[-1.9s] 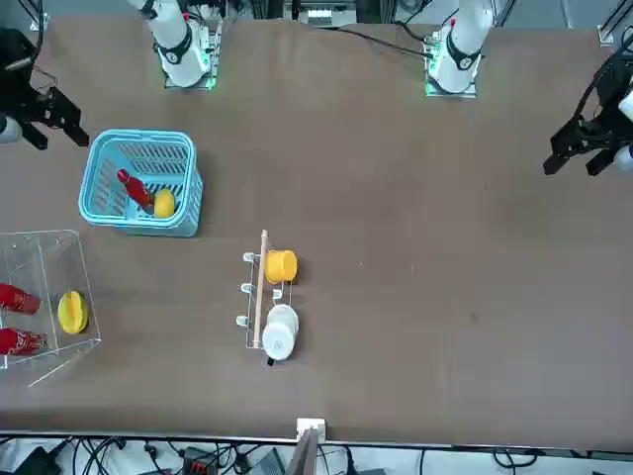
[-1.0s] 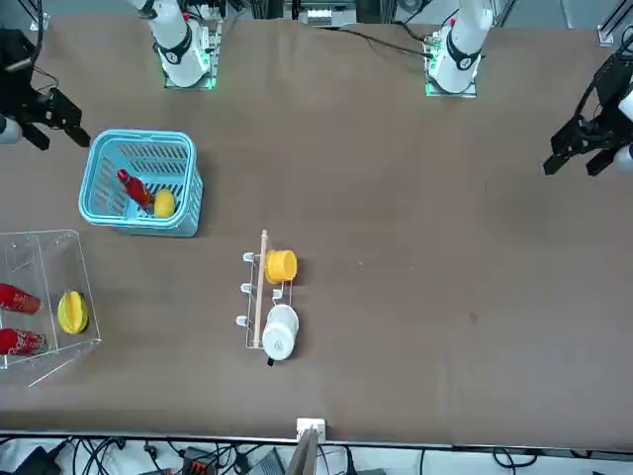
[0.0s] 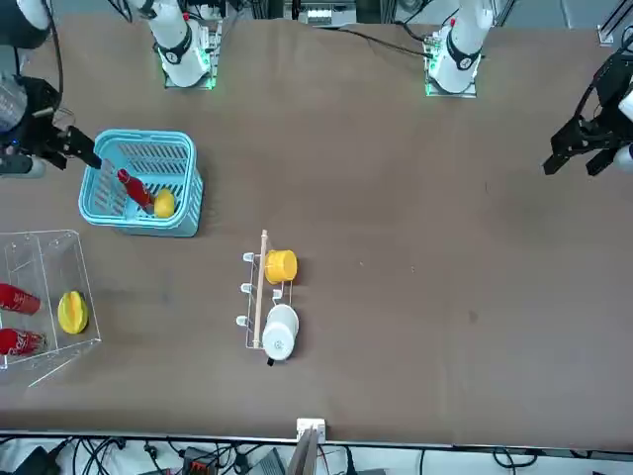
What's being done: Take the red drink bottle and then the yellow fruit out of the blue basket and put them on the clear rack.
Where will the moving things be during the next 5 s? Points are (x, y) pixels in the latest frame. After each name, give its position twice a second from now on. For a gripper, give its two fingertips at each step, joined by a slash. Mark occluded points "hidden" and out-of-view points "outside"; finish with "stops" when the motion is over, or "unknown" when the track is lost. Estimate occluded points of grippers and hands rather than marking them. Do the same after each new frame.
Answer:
red drink bottle: (139, 193) (139, 193) (139, 193) (139, 193) (139, 193) (139, 193) (139, 193) (139, 193) (139, 192) (126, 189) (83, 190)
left gripper: (98, 166)/(63, 168) (113, 170)/(82, 173) (124, 173)/(96, 176) (132, 175)/(105, 178) (134, 180)/(109, 183) (135, 182)/(113, 185) (136, 182)/(116, 185) (137, 183)/(120, 185) (134, 182)/(122, 184) (120, 177)/(106, 181) (76, 174)/(58, 179)

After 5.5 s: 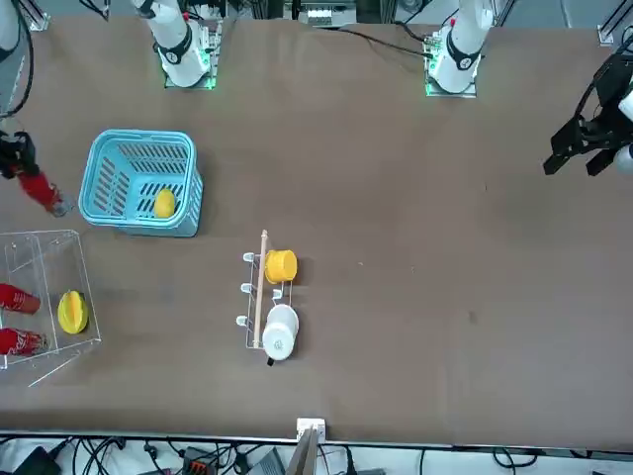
red drink bottle: (41, 190) (22, 207) (8, 229) (2, 246) (7, 248) (6, 246) (6, 247) (6, 248) (7, 248) stops
left gripper: (33, 171)/(11, 177) (18, 181)/(0, 187) outside outside outside outside outside outside outside outside outside

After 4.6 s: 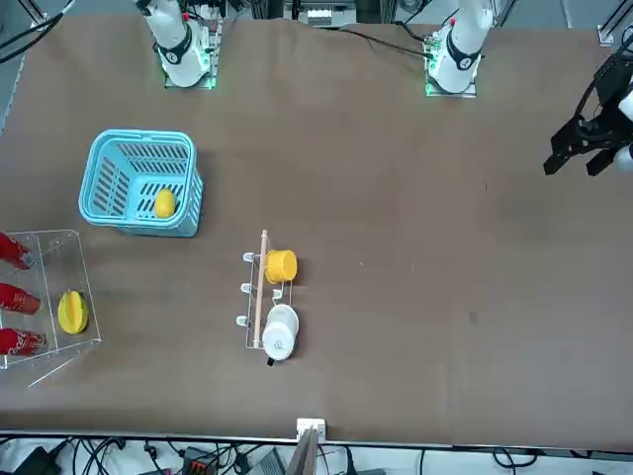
left gripper: outside outside outside (19, 194)/(0, 198) (80, 193)/(44, 195) (130, 181)/(98, 180) (143, 185)/(114, 183) (157, 193)/(130, 190) (166, 200)/(141, 197) (171, 203)/(146, 201) (175, 206)/(151, 205)

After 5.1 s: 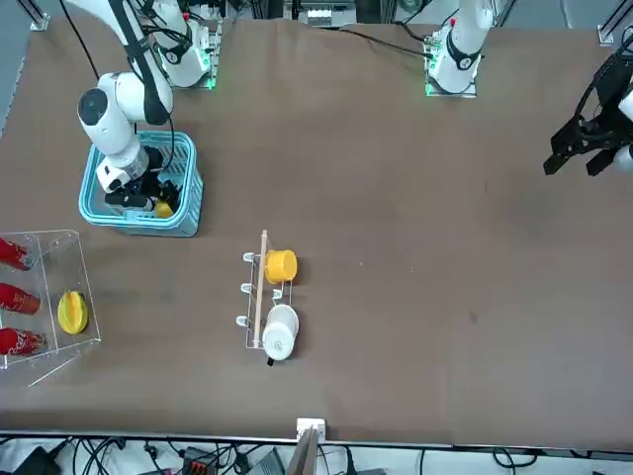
yellow lemon: (164, 204) (164, 204) (164, 204) (164, 204) (163, 203) (156, 201) (127, 184) (80, 183) (61, 217) (55, 240) (59, 253)
left gripper: (176, 207)/(152, 206) (175, 209)/(152, 207) (175, 209)/(154, 208) (175, 209)/(155, 208) (174, 208)/(154, 207) (168, 205)/(146, 204) (140, 189)/(115, 188) (97, 190)/(67, 191) (80, 222)/(50, 224) (71, 242)/(43, 249) (76, 248)/(48, 260)

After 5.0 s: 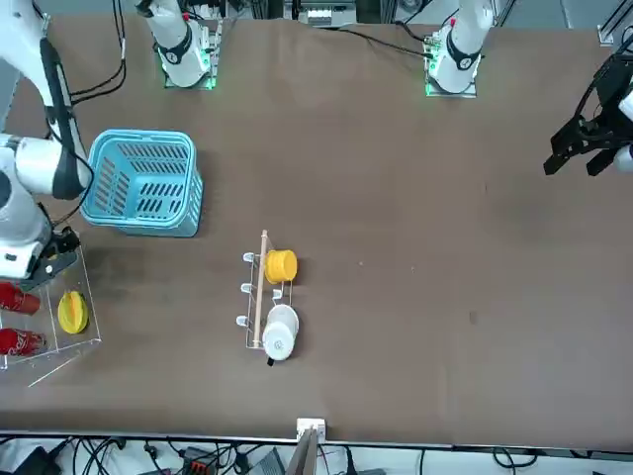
yellow lemon: (59, 253) (67, 264) (69, 266) stops
left gripper: (76, 248)/(48, 260) (82, 256)/(56, 270) (84, 258)/(58, 272) (84, 258)/(58, 272) (86, 253)/(54, 274) (82, 248)/(46, 268) (69, 239)/(32, 252) (51, 229)/(11, 238) (51, 214)/(8, 218) (73, 181)/(30, 179) (86, 155)/(43, 153)

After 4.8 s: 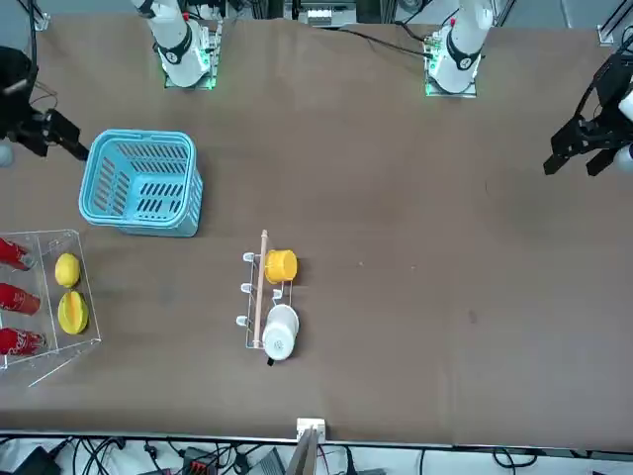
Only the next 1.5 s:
left gripper: (86, 158)/(44, 155) (85, 152)/(43, 150) (84, 146)/(43, 144) (84, 142)/(43, 142)

